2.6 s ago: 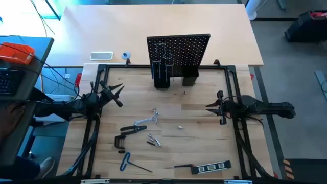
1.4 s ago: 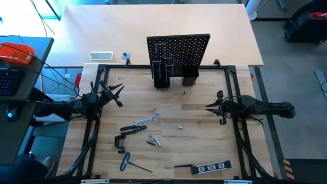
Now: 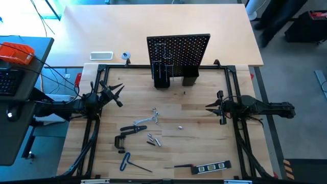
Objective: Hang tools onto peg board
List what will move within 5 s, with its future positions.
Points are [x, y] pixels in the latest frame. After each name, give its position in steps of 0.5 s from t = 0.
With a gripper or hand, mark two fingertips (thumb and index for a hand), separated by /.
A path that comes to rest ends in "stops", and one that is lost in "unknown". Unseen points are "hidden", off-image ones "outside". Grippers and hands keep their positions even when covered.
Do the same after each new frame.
hand on the left: outside outside outside [292, 10]/[297, 11] [309, 32]/[312, 36] outside outside outside outside outside outside
hand on the right: outside outside [311, 21]/[311, 25] [316, 35]/[317, 39] outside outside outside outside outside outside outside
robot's right gripper: [206, 109]/[205, 107] [206, 109]/[205, 107] [206, 109]/[205, 107] [206, 109]/[205, 107] [206, 109]/[205, 107] [206, 108]/[205, 106] [209, 103]/[209, 101] [220, 88]/[220, 86] [218, 82]/[218, 80] [200, 84]/[201, 82] [202, 99]/[205, 93]

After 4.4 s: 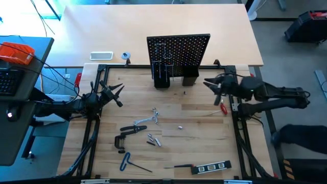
hand on the right: outside outside outside outside outside outside outside outside outside [271, 62]/[270, 68] [271, 50]/[271, 55]
robot's right gripper: [202, 83]/[203, 80] [201, 96]/[203, 91] [203, 109]/[206, 104] [199, 117]/[201, 112] [197, 118]/[198, 112] [195, 109]/[196, 103] [191, 109]/[192, 102] [184, 125]/[184, 119] [180, 134]/[180, 129] [180, 131]/[180, 126] [179, 128]/[179, 126]

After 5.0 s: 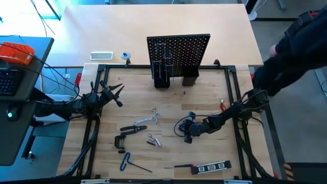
hand on the right: [271, 50]/[271, 55] [274, 64]/[273, 68] [301, 49]/[303, 53] [284, 18]/[287, 22] [285, 7]/[287, 10] outside outside outside outside outside outside
robot's right gripper: [179, 128]/[179, 126] [172, 126]/[172, 125] [166, 113]/[166, 111] [164, 104]/[165, 102] [164, 97]/[165, 96] [162, 94]/[162, 93] [160, 83]/[161, 81] [160, 83]/[163, 79] [157, 91]/[160, 86] [158, 106]/[160, 101] [160, 121]/[161, 116]

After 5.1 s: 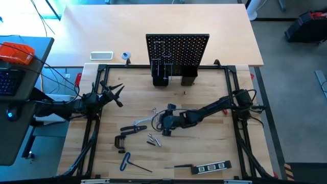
robot's right gripper: [159, 121]/[160, 116] [156, 117]/[158, 112] [156, 115]/[158, 110] [154, 114]/[155, 111] [155, 114]/[156, 112] [156, 99]/[157, 97] [157, 80]/[158, 79] [156, 80]/[158, 77] [154, 89]/[156, 85] [163, 121]/[164, 117] [184, 118]/[186, 115]

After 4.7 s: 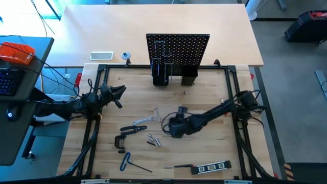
robot's right gripper: [174, 121]/[175, 118] [186, 116]/[189, 113] [192, 111]/[195, 108] [188, 109]/[190, 106] [184, 104]/[188, 100] [180, 98]/[185, 95] [182, 94]/[187, 92] [183, 95]/[183, 95] [178, 103]/[178, 103] [169, 106]/[169, 106] [161, 90]/[161, 90]

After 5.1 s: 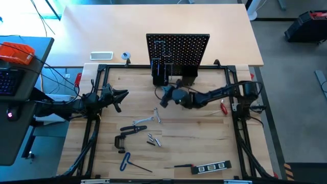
robot's right gripper: [161, 87]/[161, 87] [161, 82]/[161, 82] [162, 81]/[162, 81] [162, 81]/[162, 81] [162, 81]/[162, 81] [161, 82]/[161, 81] [160, 83]/[163, 79] [158, 92]/[160, 88] [178, 108]/[181, 104] [188, 103]/[191, 101] [189, 94]/[192, 92]

